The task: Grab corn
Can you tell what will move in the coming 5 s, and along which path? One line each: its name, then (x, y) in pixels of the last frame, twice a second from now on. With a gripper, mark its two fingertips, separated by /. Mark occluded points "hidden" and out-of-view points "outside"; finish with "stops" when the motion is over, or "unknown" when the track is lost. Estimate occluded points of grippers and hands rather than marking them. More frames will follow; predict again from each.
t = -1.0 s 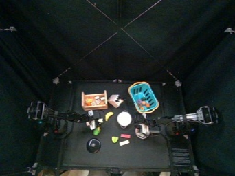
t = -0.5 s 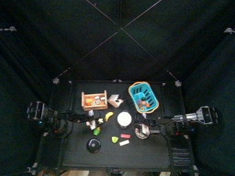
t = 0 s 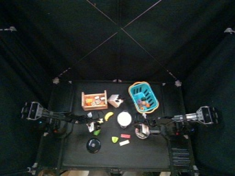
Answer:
robot's left gripper: (101, 121)/(102, 129) (98, 127)/(99, 134) (103, 124)/(103, 131) (106, 121)/(107, 128) (107, 116)/(108, 122) (100, 114)/(104, 120) (96, 118)/(101, 124) (97, 125)/(101, 132) (94, 130)/(99, 136) stops

